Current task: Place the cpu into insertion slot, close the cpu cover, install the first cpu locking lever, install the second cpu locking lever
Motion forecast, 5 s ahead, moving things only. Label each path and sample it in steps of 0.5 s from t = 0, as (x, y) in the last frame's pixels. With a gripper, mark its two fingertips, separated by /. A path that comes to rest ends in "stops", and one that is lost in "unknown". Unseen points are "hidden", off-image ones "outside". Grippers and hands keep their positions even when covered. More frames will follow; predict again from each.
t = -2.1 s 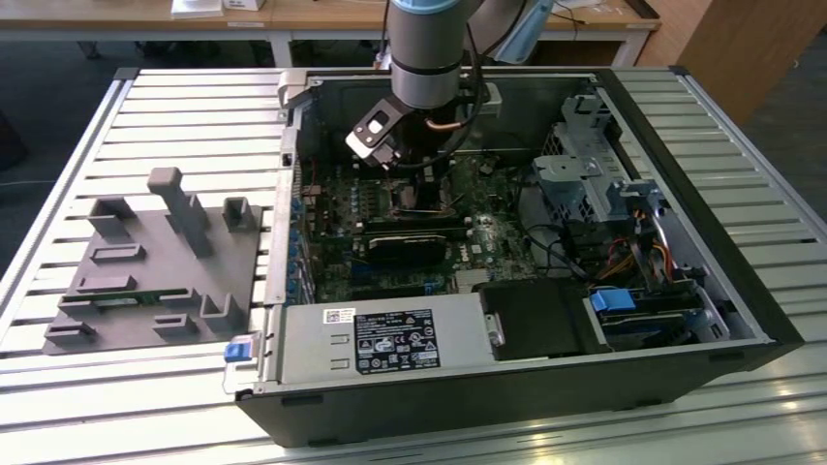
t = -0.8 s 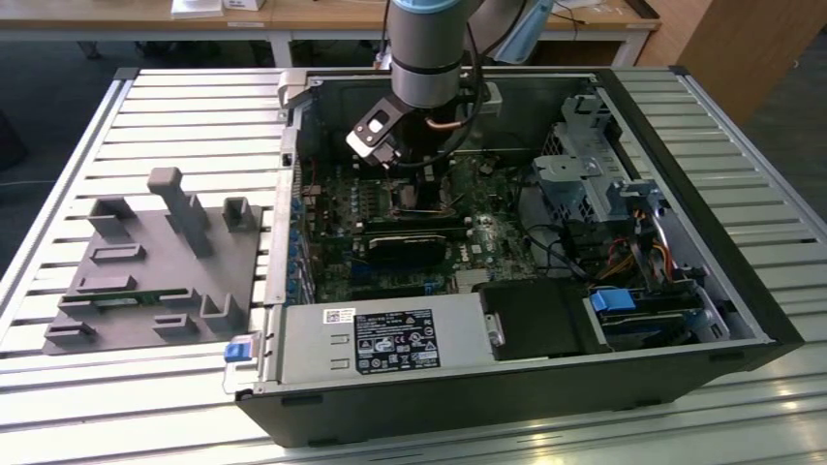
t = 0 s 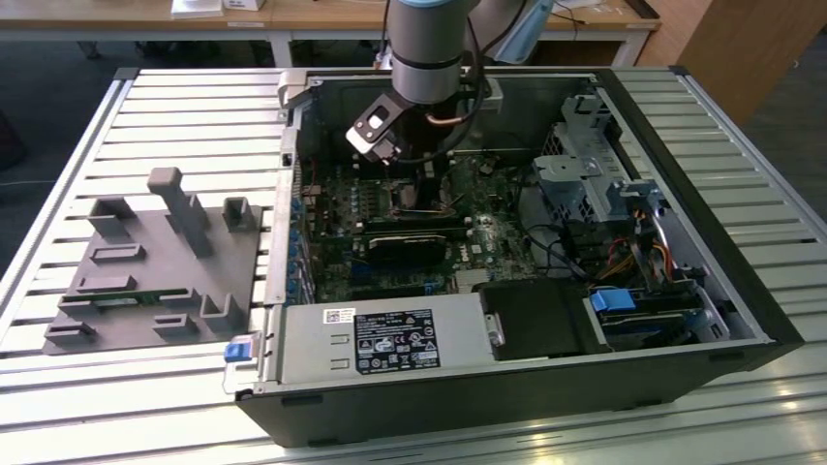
gripper: (422, 215)/(417, 188) (422, 211)/(418, 185) (421, 206)/(418, 190) (420, 201)/(419, 196) (420, 199)/(420, 199) stops

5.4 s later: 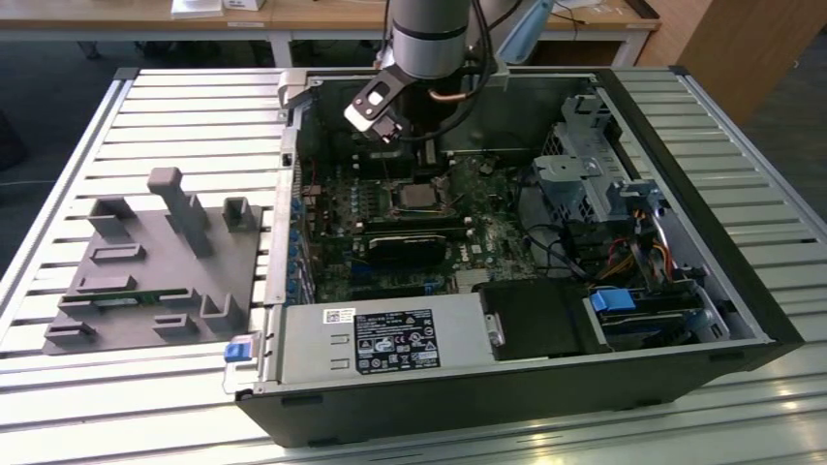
gripper: (421, 188)/(421, 188) (422, 179)/(422, 178) (423, 168)/(423, 168) (423, 169)/(423, 168) (424, 174)/(424, 174) (429, 174)/(429, 173) (440, 173)/(440, 173) (448, 173)/(447, 172) (453, 172)/(453, 172) (458, 173)/(458, 172) (462, 174)/(462, 173)

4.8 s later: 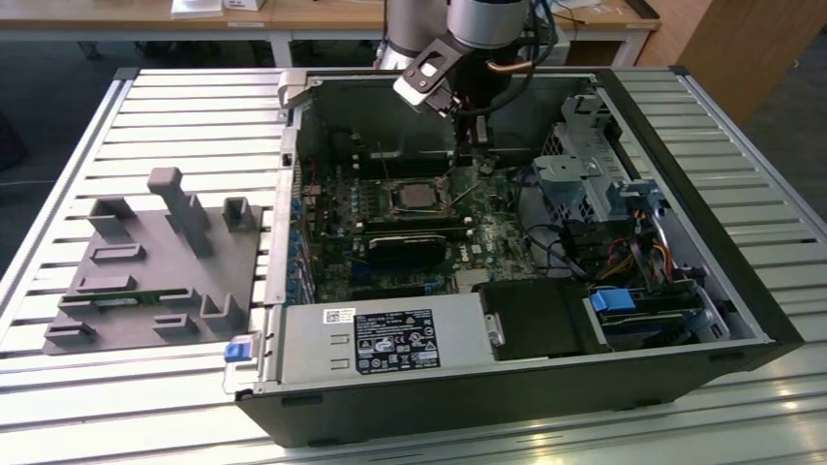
gripper: (461, 173)/(461, 173) (463, 173)/(463, 173) (467, 171)/(467, 171) (470, 170)/(470, 170) (473, 171)/(473, 170) (476, 171)/(476, 170) (479, 171)/(479, 171) (481, 171)/(481, 171) stops

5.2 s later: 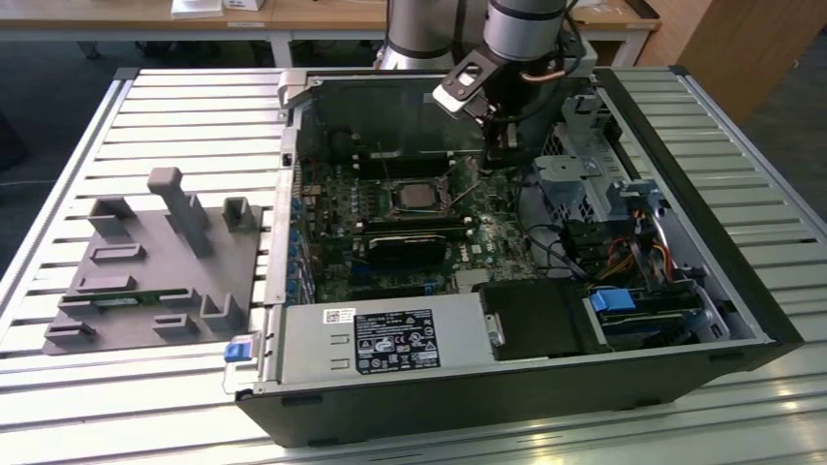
gripper: (487, 175)/(487, 175) (486, 177)/(486, 177) (483, 178)/(483, 177) (481, 178)/(481, 178) (479, 178)/(479, 178) (477, 178)/(477, 178) (476, 178)/(475, 178) stops

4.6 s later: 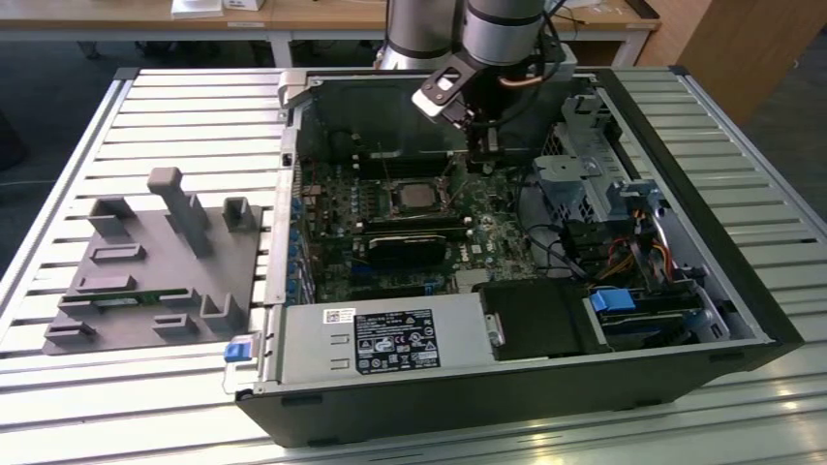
metal CPU socket cover: (452, 178) (451, 178) (449, 178) (447, 177) (445, 177) (442, 177) (438, 176) (435, 176) (433, 177) (428, 179) (424, 181)
gripper: (471, 178)/(471, 178) (470, 179)/(469, 178) (467, 179)/(467, 178) (464, 179)/(464, 179) (460, 179)/(460, 179) (455, 179)/(455, 179) (451, 180)/(451, 179) (446, 180)/(446, 180) (444, 182)/(444, 181) (441, 186)/(441, 186) (432, 188)/(432, 188)

